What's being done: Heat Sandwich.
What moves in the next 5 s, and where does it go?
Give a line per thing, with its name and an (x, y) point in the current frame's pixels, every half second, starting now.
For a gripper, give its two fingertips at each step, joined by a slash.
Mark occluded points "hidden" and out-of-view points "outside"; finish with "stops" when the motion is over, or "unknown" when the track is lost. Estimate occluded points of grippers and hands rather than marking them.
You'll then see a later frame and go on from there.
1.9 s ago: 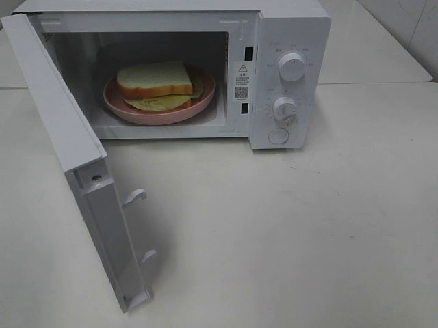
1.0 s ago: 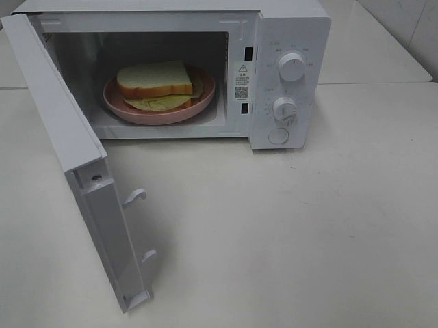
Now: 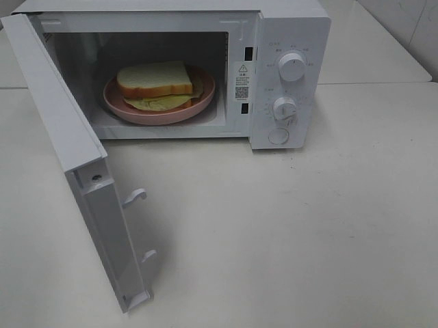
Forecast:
white microwave door: (75, 154) (75, 154) (75, 154) (75, 154) (75, 154) (75, 154) (75, 154) (75, 154) (120, 130) (139, 102) (141, 94)
left gripper: outside outside outside outside outside outside outside (12, 121)/(20, 126) (73, 100)/(81, 104) (114, 80)/(122, 83) (149, 67)/(157, 70)

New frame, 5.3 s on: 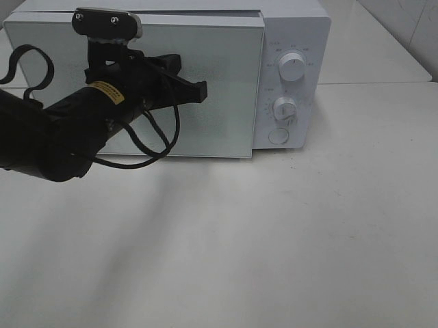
left gripper: (170, 59)/(179, 61) (196, 59)/(204, 61) (205, 55)/(213, 57) (202, 59)/(210, 61) (199, 83)/(213, 90) (191, 123)/(207, 132) (105, 121)/(122, 151) outside outside outside outside

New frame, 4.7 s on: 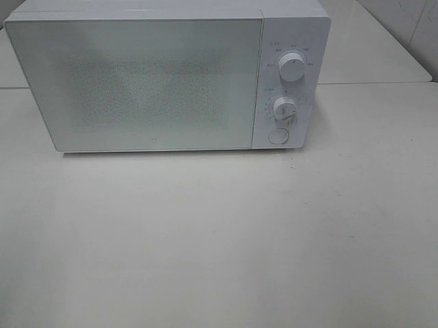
right gripper: outside outside outside outside outside outside outside outside outside (415, 72)/(437, 66) (376, 97)/(415, 95)

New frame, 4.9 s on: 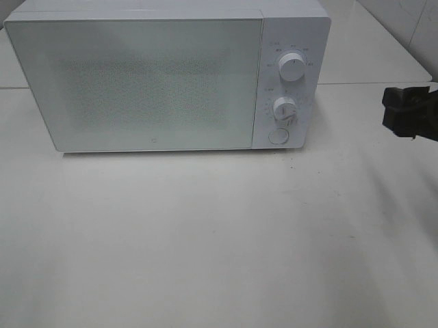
right gripper: (387, 94)/(424, 91) (334, 111)/(378, 113) (306, 124)/(351, 126) (291, 125)/(335, 126) (280, 117)/(322, 118) (266, 111)/(308, 112) (264, 108)/(304, 109) (269, 107)/(300, 109) (273, 107)/(296, 108) (274, 105)/(296, 109) (275, 102)/(295, 113)

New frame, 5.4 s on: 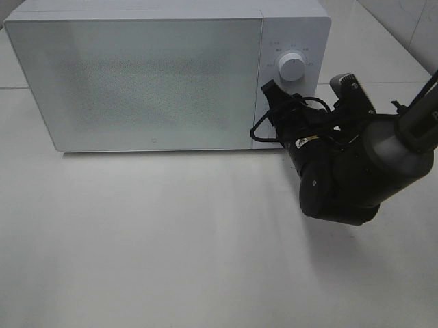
right gripper: (279, 99)/(292, 118) (286, 98)/(285, 120) (288, 98)/(282, 120) (288, 98)/(282, 120) (285, 99)/(282, 123) (274, 107)/(282, 132) (263, 115)/(282, 141) (286, 146)/(302, 150) (308, 176)/(322, 159) (331, 207)/(342, 167) (423, 200)/(437, 190)

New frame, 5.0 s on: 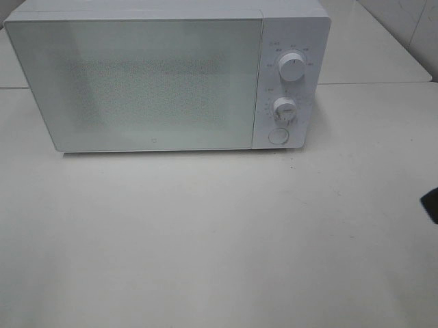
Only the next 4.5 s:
right gripper: (423, 200)/(437, 190) outside outside outside outside outside outside outside outside (376, 115)/(411, 113)

